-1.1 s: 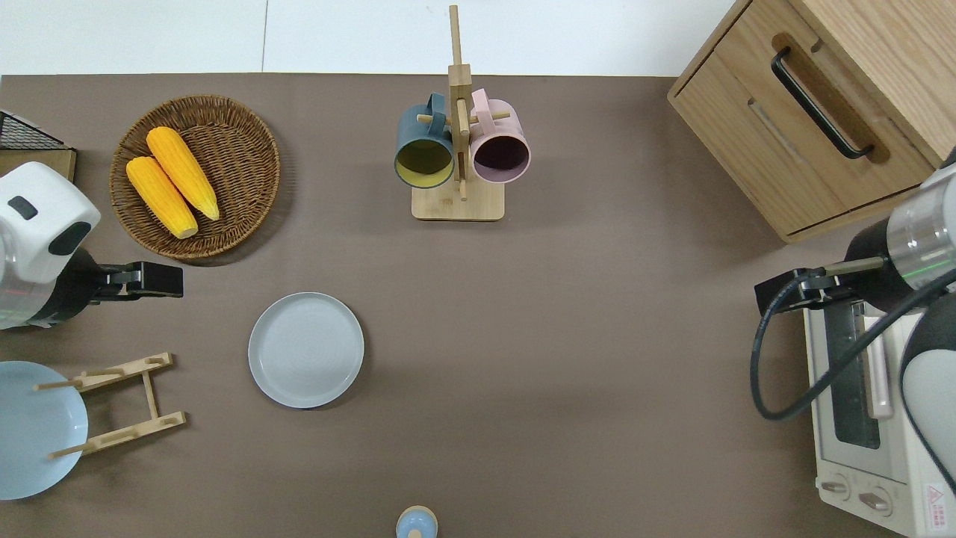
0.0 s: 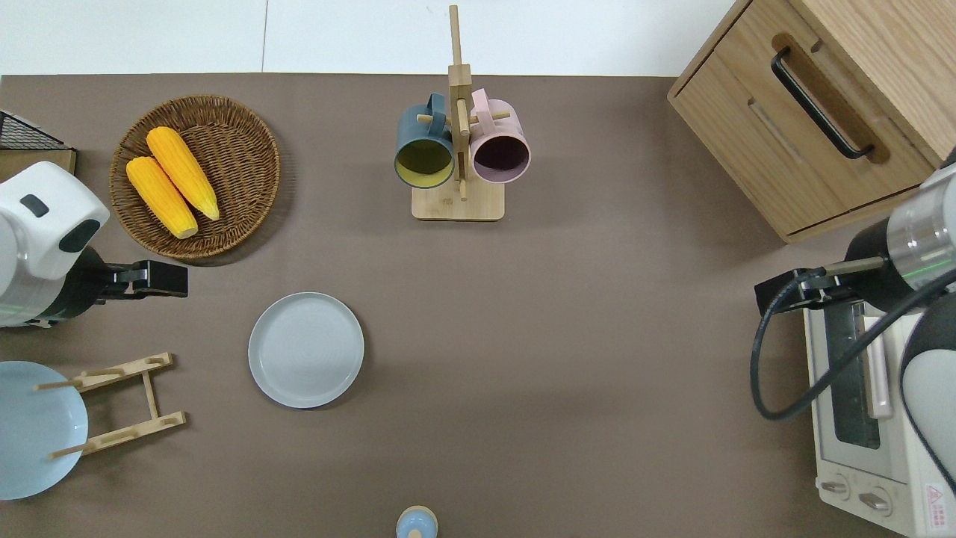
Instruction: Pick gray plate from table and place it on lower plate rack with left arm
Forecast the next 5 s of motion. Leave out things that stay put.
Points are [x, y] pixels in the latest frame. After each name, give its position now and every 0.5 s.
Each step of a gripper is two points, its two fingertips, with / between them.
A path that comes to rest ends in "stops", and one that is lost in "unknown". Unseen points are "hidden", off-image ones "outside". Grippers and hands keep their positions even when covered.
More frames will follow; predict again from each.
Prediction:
gray plate: [306, 350] [306, 350] [306, 350] [306, 350] [306, 350] [307, 352] [308, 355] [303, 344] [289, 338] [267, 338] [233, 342]
left gripper: [187, 276]/[187, 288] [224, 300]/[225, 310] [237, 310]/[238, 319] [267, 350]/[267, 359] [275, 358]/[275, 367] [273, 357]/[273, 365] [270, 356]/[270, 362] [259, 342]/[259, 348] [235, 331]/[235, 337] [203, 325]/[203, 331] [167, 326]/[167, 332]

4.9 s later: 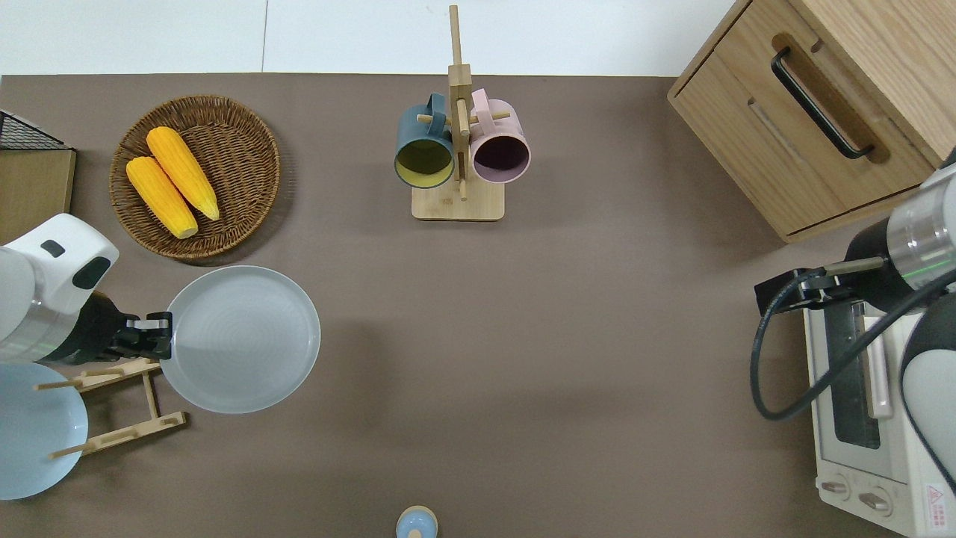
gray plate: [241, 339] [211, 350] [117, 384] [79, 396] [57, 400] [82, 393] [99, 392] [105, 398] stops
left gripper: [172, 324]/[172, 330] [154, 331]/[154, 337] [93, 357]/[93, 363] [71, 366]/[71, 372] [71, 362]/[70, 368] [96, 352]/[94, 356] [114, 348]/[111, 353] [121, 353]/[117, 358] [126, 355]/[116, 360] [134, 349]/[120, 356] [159, 326]/[150, 337]

